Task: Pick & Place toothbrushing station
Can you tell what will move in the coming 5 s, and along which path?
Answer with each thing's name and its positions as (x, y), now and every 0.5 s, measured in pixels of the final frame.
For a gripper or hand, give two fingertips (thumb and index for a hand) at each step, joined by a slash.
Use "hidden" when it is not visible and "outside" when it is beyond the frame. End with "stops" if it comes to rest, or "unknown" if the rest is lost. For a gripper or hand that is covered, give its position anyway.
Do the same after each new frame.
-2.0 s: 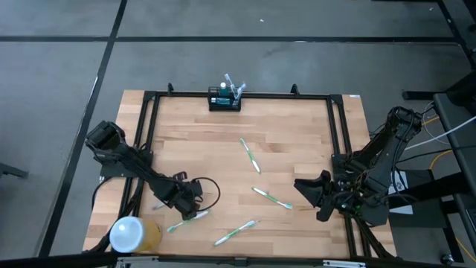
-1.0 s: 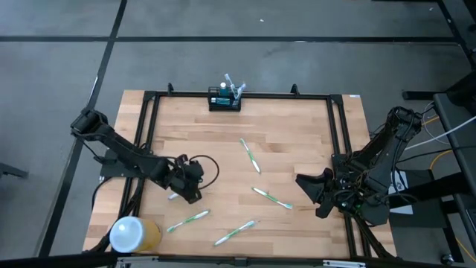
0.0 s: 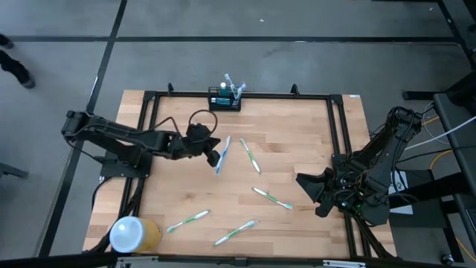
blue and white toothbrush: (223, 155) (223, 155) (223, 155) (223, 155) (222, 155) (222, 150) (231, 129) (231, 86) (231, 83) (232, 86) (233, 90)
robot's left gripper: (220, 140)/(220, 140) (222, 138)/(228, 141) (224, 136)/(231, 138) (223, 133)/(230, 135) (226, 136)/(232, 137) (231, 134)/(231, 134) (238, 100)/(238, 100) (229, 63)/(229, 63) (231, 62)/(231, 62) (230, 63)/(230, 63) (236, 76)/(236, 76)

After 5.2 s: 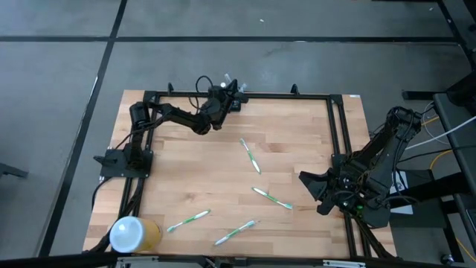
robot's left gripper: (236, 80)/(236, 80) (233, 83)/(233, 83) (231, 81)/(232, 81) (229, 79)/(233, 79) (228, 77)/(234, 81) (210, 132)/(215, 134) (235, 147)/(239, 144) (238, 138)/(241, 136) (239, 141)/(242, 139) (246, 142)/(250, 140) (244, 141)/(248, 140)
robot's right gripper: (300, 176)/(301, 173) (300, 176)/(301, 173) (300, 175)/(301, 172) (300, 175)/(301, 172) (299, 176)/(301, 173) (289, 170)/(290, 166) (293, 171)/(294, 167) (298, 174)/(299, 170) stops

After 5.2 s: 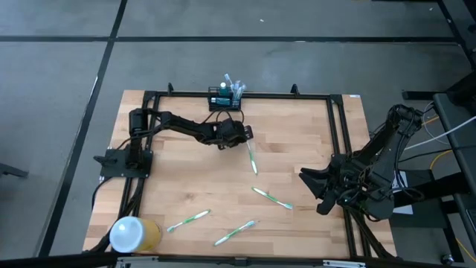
green and white toothbrush: (251, 156) (251, 156) (252, 150) (224, 112) (208, 86) (208, 74) (209, 76) (211, 82) (212, 86) stops
robot's left gripper: (243, 140)/(247, 138) (244, 140)/(248, 139) (249, 131)/(249, 131) (223, 93)/(223, 93) (196, 67)/(196, 67) (201, 59)/(201, 59) (203, 60)/(203, 60) (207, 66)/(207, 66) (209, 71)/(209, 71) (210, 77)/(210, 77) (209, 75)/(209, 75)

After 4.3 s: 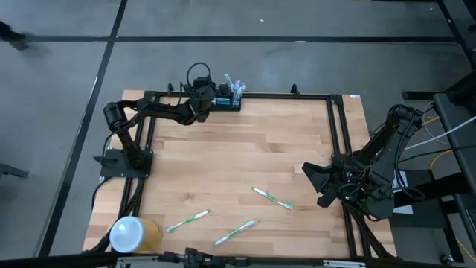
green and white toothbrush: (271, 198) (271, 198) (271, 198) (271, 198) (271, 198) (271, 198) (271, 198) (271, 198) (271, 198) (255, 184) (251, 182)
robot's left gripper: (210, 75)/(210, 75) (209, 76)/(209, 76) (208, 75)/(210, 75) (217, 71)/(222, 73) (226, 135)/(228, 139) (223, 140)/(225, 143) (223, 149)/(224, 153) (221, 149)/(222, 153) (221, 149)/(222, 153) (221, 149)/(223, 153) (221, 145)/(223, 149)
robot's right gripper: (303, 167)/(304, 164) (302, 168)/(304, 165) (302, 168)/(303, 165) (300, 171)/(302, 168) (286, 187)/(288, 183) (296, 214)/(299, 211) (286, 207)/(289, 206) (296, 212)/(300, 211) (288, 209)/(292, 208) (268, 175)/(272, 175) (251, 163)/(254, 162)

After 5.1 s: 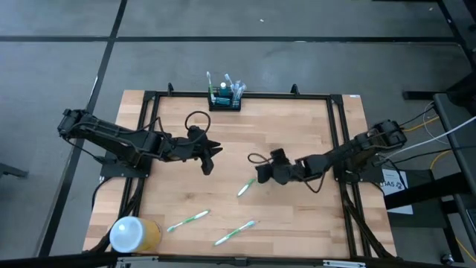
green and white toothbrush: (251, 182) (251, 182) (251, 182) (244, 180) stops
passer-by's hand: outside outside outside (323, 36)/(325, 42) (370, 24)/(371, 30) (390, 10)/(392, 15) (393, 24)/(394, 30) (369, 32)/(370, 37) (332, 25)/(334, 30) outside outside
robot's left gripper: (221, 145)/(223, 148) (220, 141)/(222, 144) (220, 141)/(222, 145) (219, 140)/(221, 144) (212, 139)/(214, 142) (205, 136)/(208, 139) (207, 156)/(214, 156) (226, 165)/(234, 162) stops
robot's right gripper: (256, 167)/(259, 166) (267, 168)/(270, 167) (266, 170)/(269, 169) (243, 168)/(246, 167) (246, 166)/(249, 164) (267, 173)/(271, 171) (280, 181)/(282, 179) (286, 191)/(288, 188) (290, 195)/(292, 193) stops

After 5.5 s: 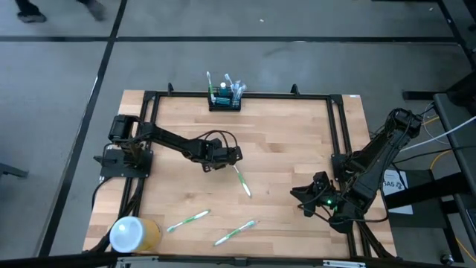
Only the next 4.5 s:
green and white toothbrush: (241, 179) (243, 179) (244, 172) (229, 131) (215, 100) (209, 85) (207, 81) (210, 83) (212, 89) (212, 89)
robot's left gripper: (229, 162)/(234, 160) (234, 165)/(238, 163) (240, 158)/(240, 158) (225, 115)/(225, 115) (210, 81)/(210, 81) (201, 69)/(201, 69) (199, 66)/(199, 66) (205, 69)/(205, 69) (210, 78)/(210, 78) (209, 80)/(209, 80)

